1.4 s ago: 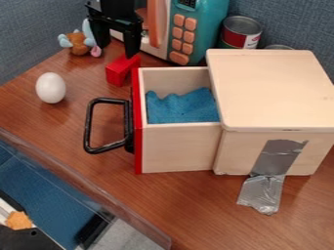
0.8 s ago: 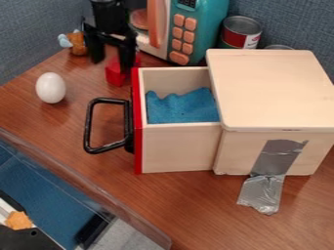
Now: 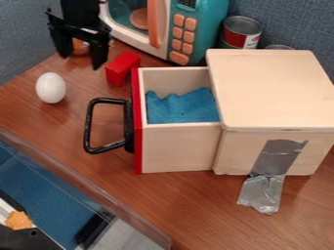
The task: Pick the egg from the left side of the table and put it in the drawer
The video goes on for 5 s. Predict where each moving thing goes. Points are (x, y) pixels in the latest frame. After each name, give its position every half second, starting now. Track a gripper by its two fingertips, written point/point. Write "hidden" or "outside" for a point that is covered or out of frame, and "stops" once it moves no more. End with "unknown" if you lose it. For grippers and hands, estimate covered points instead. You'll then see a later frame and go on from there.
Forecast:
white egg: (51, 88) (51, 88) (51, 88) (50, 88) (46, 87) (47, 82) (71, 63) (106, 62) (149, 74) (183, 86) (176, 94)
black robot gripper: (65, 57)/(96, 69) (49, 66)/(84, 73) (33, 75)/(71, 78) (21, 83)/(61, 83) (22, 90)/(62, 89) (29, 89)/(65, 87) (52, 67)/(88, 71) (88, 65)/(123, 72) (132, 75)/(166, 85) (165, 82)/(198, 95) (153, 73)/(187, 89)

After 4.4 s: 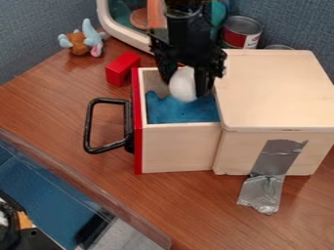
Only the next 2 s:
white egg: (184, 84) (177, 92) (171, 100) stops
black robot gripper: (168, 83)/(200, 96) (156, 75)/(189, 90) (144, 66)/(178, 84) (97, 70)/(125, 90) (47, 57)/(76, 76)

